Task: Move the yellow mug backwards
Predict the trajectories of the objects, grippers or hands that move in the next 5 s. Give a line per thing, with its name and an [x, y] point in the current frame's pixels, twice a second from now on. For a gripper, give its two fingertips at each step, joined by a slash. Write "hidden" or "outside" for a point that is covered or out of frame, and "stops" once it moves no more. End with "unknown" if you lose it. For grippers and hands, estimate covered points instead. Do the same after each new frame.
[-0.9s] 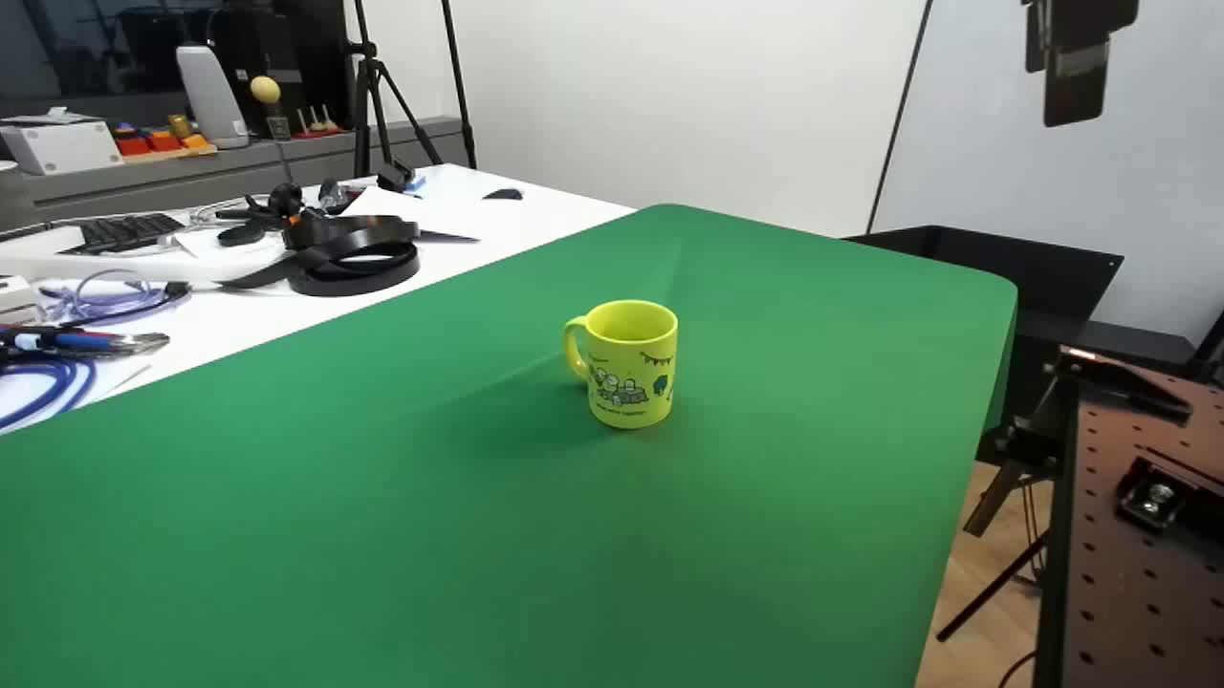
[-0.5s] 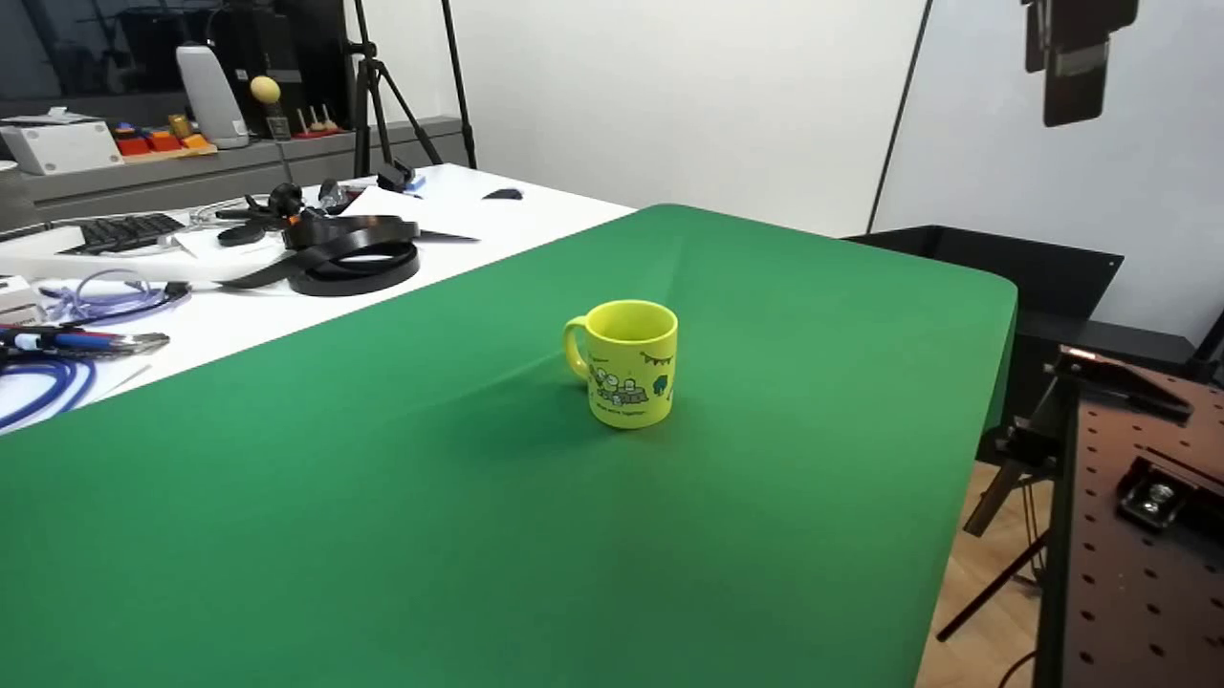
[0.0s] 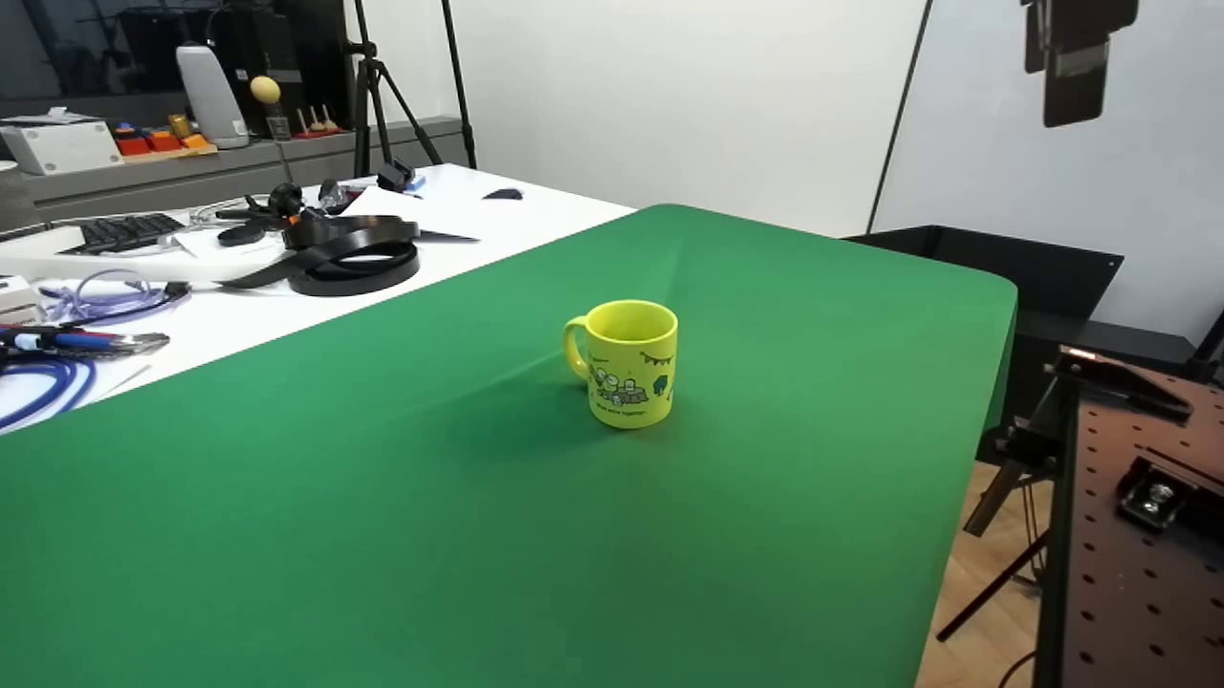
robot gripper: [1073, 122]/[1050, 69] [930, 186]/[930, 131] [795, 258]/[815, 201] [727, 272]/[775, 222] [655, 284]/[728, 253] [607, 301]/[696, 283] [601, 316]/[693, 302] [613, 323]/[707, 307] [631, 331]/[697, 320] [648, 339]/[687, 334] [662, 344]/[677, 344]

